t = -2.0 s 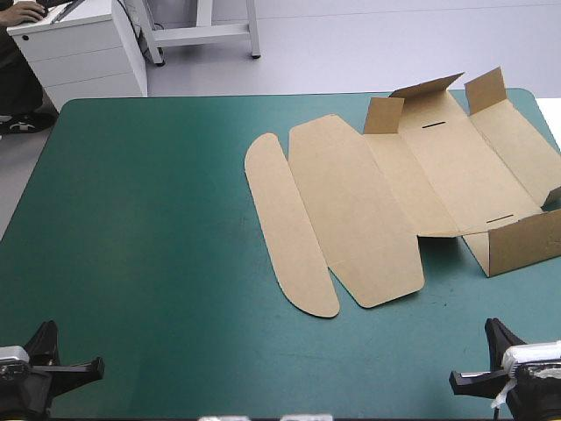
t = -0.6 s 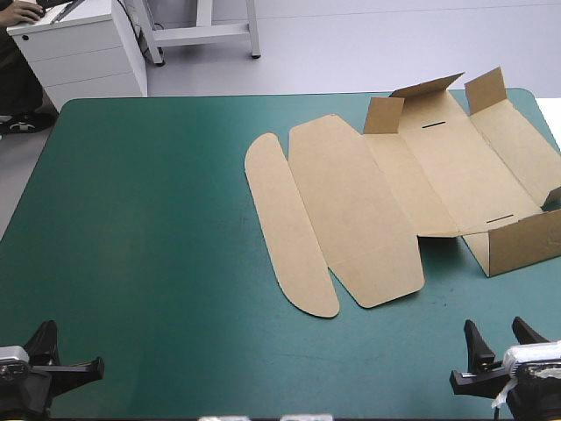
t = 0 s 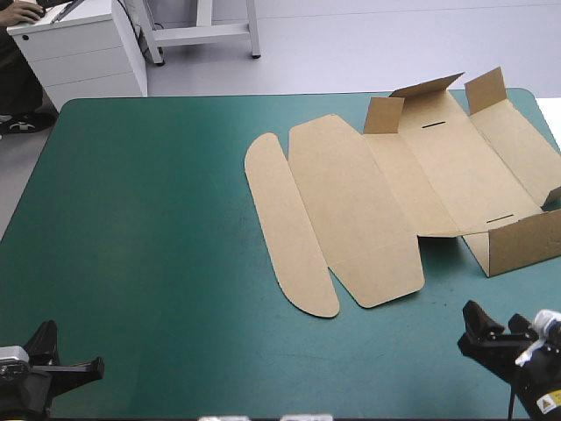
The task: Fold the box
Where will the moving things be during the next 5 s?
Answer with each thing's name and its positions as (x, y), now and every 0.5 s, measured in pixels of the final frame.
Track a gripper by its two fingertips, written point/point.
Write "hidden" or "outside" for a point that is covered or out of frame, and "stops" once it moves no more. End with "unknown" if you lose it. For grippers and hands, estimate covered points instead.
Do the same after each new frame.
brown cardboard box: (405, 195) (405, 195) (405, 195) (405, 195) (385, 187) (336, 241) (303, 268) (307, 266) stops
left gripper: (46, 323)/(53, 322) (46, 323)/(53, 322) (46, 323)/(53, 322) (46, 323)/(53, 322) (46, 323)/(53, 322) (46, 323)/(53, 322) (46, 323)/(53, 322) (46, 323)/(53, 322) (46, 323)/(53, 322) (46, 323)/(53, 322) (29, 325)/(68, 319)
right gripper: (470, 303)/(517, 316) (463, 240)/(492, 262) (446, 208)/(457, 246) (443, 232)/(446, 237) (436, 204)/(438, 208) (385, 165)/(383, 162) (327, 174)/(327, 169) (296, 183)/(296, 179) (296, 188)/(297, 164) (308, 161)/(335, 134) (344, 156)/(379, 141)

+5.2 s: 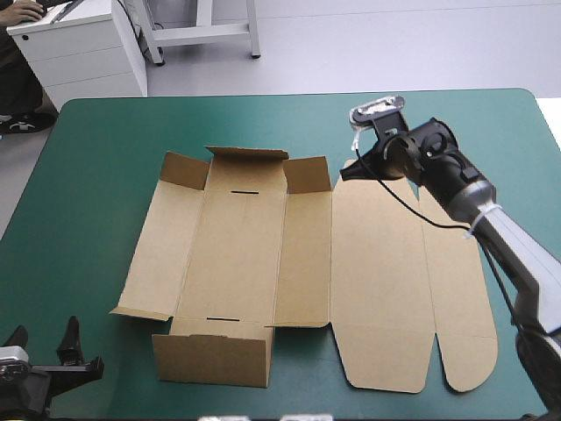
brown cardboard box: (309, 267) (309, 267) (309, 267) (309, 267) (310, 267) (313, 267) (316, 268) (316, 269) (305, 269) (306, 274) (311, 284)
left gripper: (22, 326)/(74, 318) (15, 311)/(74, 303) (27, 255)/(83, 251) (82, 240)/(111, 243) (152, 262)/(144, 271) (176, 269)/(164, 277) (186, 278)/(174, 283) (174, 283)/(169, 286) (169, 240)/(166, 243) (203, 199)/(201, 199) (248, 178)/(246, 176)
right gripper: (358, 154)/(396, 144) (409, 216)/(457, 205) (447, 269)/(497, 255) (457, 291)/(506, 275) (457, 293)/(506, 276) (457, 293)/(506, 277) (457, 294)/(506, 277) (457, 296)/(506, 279) (457, 296)/(506, 279) (457, 299)/(507, 283) (458, 304)/(508, 289)

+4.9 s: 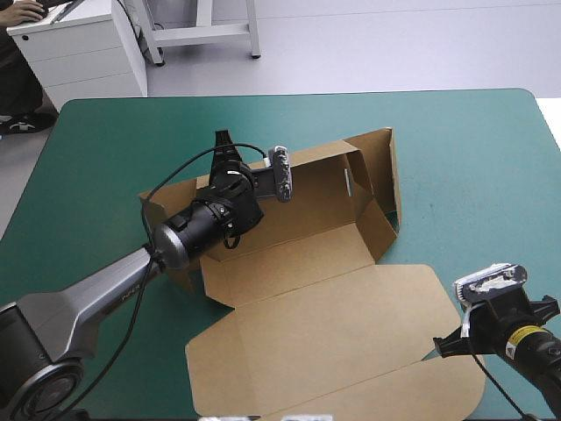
brown cardboard box: (309, 282) (324, 291) (331, 295) stops
left gripper: (243, 178)/(241, 175) (268, 180)/(267, 177) (274, 190)/(274, 186) (278, 194)/(278, 191) (281, 198)/(281, 195) stops
right gripper: (458, 304)/(508, 289) (458, 304)/(508, 289) (458, 304)/(507, 289) (443, 306)/(495, 292) (446, 270)/(493, 272) (451, 235)/(494, 236) (455, 201)/(495, 199) (454, 205)/(488, 198) (437, 234)/(462, 220) (417, 247)/(439, 231) (403, 250)/(428, 233)

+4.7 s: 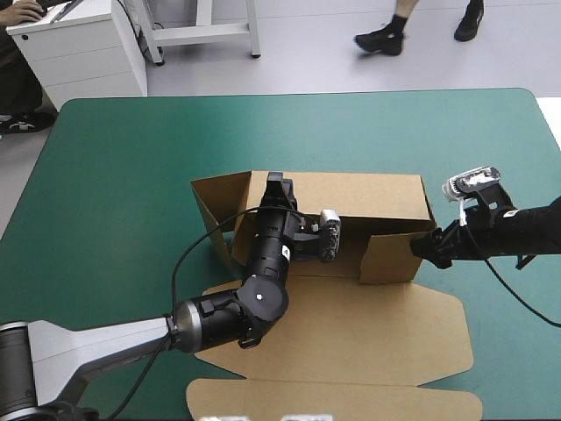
brown cardboard box: (331, 298) (331, 298) (329, 297) (326, 296) (328, 294) (328, 297) (330, 294) (330, 280) stops
left gripper: (281, 199)/(281, 196) (281, 199)/(281, 196) (278, 197)/(278, 194) (275, 196)/(275, 192) (276, 198)/(276, 187) (282, 213)/(286, 164) (288, 223)/(294, 173) (295, 249)/(302, 203) (267, 254)/(275, 210) (175, 220)/(177, 195) (90, 194)/(88, 188)
right gripper: (411, 246)/(435, 232) (397, 252)/(424, 233) (395, 240)/(426, 227) (395, 227)/(426, 221) (401, 223)/(411, 220) (399, 224)/(408, 221) (397, 212)/(406, 210) (386, 188)/(393, 187) stops

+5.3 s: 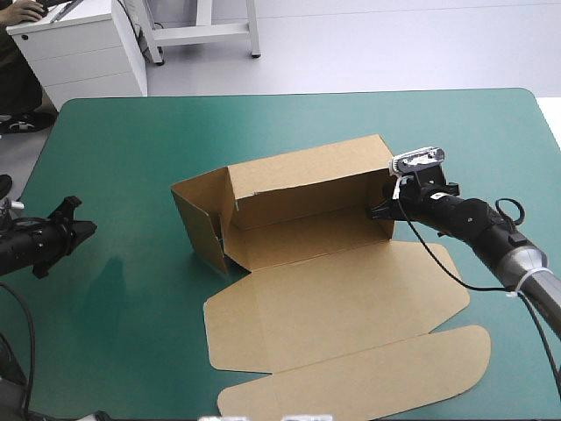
brown cardboard box: (330, 280) (320, 280) (321, 280) (312, 288) (318, 290) (330, 294) (342, 297) stops
right gripper: (385, 188)/(392, 186) (387, 187)/(394, 186) (405, 198)/(412, 198) (395, 215)/(402, 216) (387, 207)/(396, 207) (379, 200)/(402, 198) (372, 194)/(409, 188) (385, 176)/(419, 173) (377, 186)/(399, 183) (375, 225)/(396, 221) (378, 225)/(399, 220)

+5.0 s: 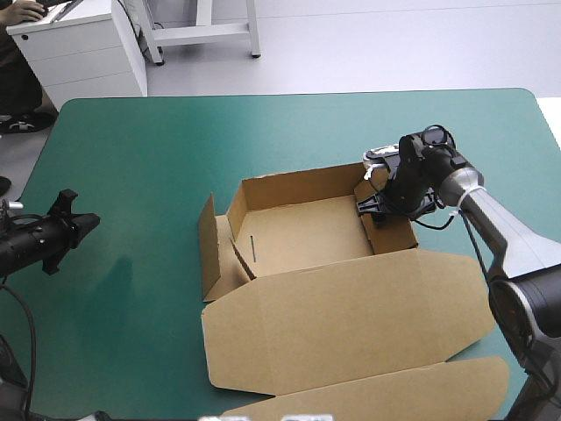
brown cardboard box: (344, 297) (346, 294) (328, 251) (317, 239) (308, 239) (320, 234) (340, 231) (338, 232) (332, 234) (330, 237) (322, 240)
left gripper: (100, 219)/(96, 214) (100, 220)/(96, 215) (105, 218)/(102, 212) (129, 216)/(126, 210) (163, 222)/(161, 216) (188, 197)/(186, 191) (220, 179)/(219, 173) (239, 175)/(238, 168) (254, 173)/(254, 165) (261, 175)/(261, 167) (258, 170)/(259, 161)
right gripper: (378, 225)/(399, 220) (392, 213)/(400, 211) (398, 171)/(405, 169) (403, 165)/(410, 163) (398, 165)/(405, 163) (404, 161)/(411, 159) (414, 157)/(421, 155) (411, 158)/(418, 156) (405, 159)/(413, 157) (400, 161)/(407, 159) (387, 165)/(394, 163)

